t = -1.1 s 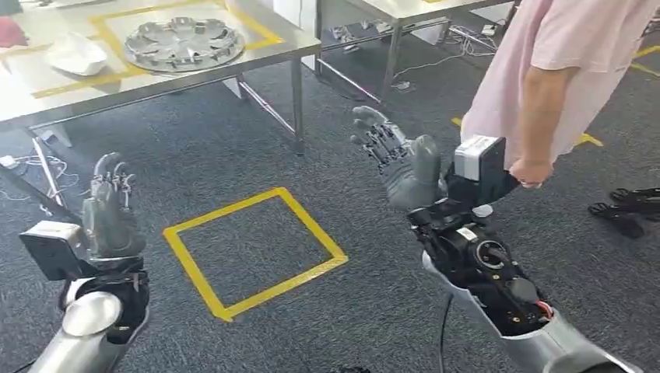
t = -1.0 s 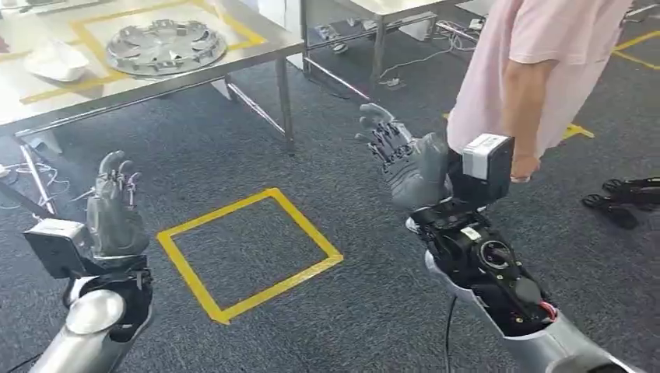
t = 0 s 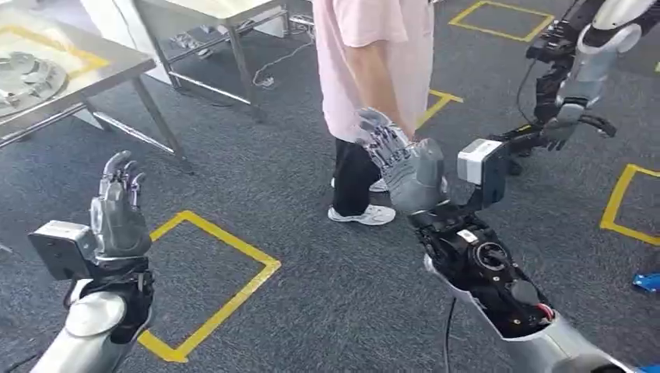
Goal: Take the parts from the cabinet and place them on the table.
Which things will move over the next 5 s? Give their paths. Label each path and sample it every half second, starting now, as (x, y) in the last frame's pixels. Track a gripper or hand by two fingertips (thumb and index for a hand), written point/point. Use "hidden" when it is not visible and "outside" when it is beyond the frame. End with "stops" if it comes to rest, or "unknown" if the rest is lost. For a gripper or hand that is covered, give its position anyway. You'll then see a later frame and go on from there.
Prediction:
left robot hand: (113, 183)/(129, 154) (106, 186)/(122, 156) (99, 189)/(115, 158) (95, 191)/(112, 159) (104, 189)/(119, 157) (97, 192)/(111, 161) (107, 188)/(121, 156) (95, 188)/(110, 156) (107, 182)/(122, 148) (87, 193)/(102, 159) (104, 189)/(117, 158)
right robot hand: (428, 140)/(359, 112) (419, 139)/(351, 112) (410, 139)/(343, 112) (405, 139)/(339, 112) (412, 142)/(346, 115) (404, 141)/(337, 115) (412, 143)/(345, 116) (407, 142)/(340, 116) (423, 142)/(354, 115) (401, 134)/(333, 108) (417, 142)/(348, 114)
human hand: (410, 150)/(417, 155) (342, 150)/(346, 158) (273, 150)/(275, 162) (211, 152)/(212, 167) (165, 166)/(167, 180) (85, 194)/(87, 209) (52, 218)/(55, 233) outside outside outside outside
second robot's black gripper: (615, 133)/(547, 147) (532, 117)/(472, 134) (449, 101)/(398, 122) (374, 88)/(331, 112) (321, 89)/(285, 115) (237, 95)/(207, 120) (187, 103)/(160, 131) (111, 124)/(86, 154) (49, 145)/(29, 175) outside outside

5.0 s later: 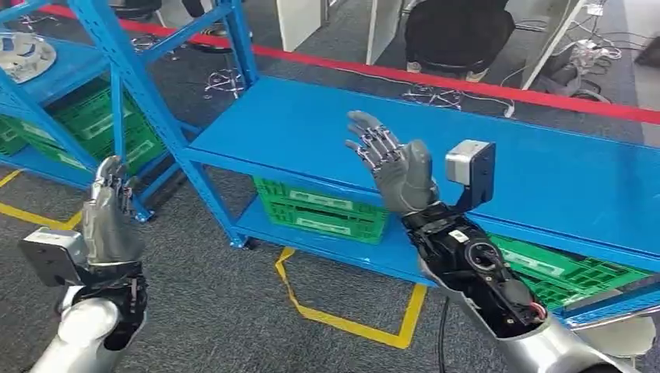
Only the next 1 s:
left robot hand: (104, 189)/(117, 158) (78, 196)/(90, 164) (81, 195)/(94, 163)
right robot hand: (417, 142)/(348, 114) (392, 141)/(323, 114) (390, 141)/(322, 114)

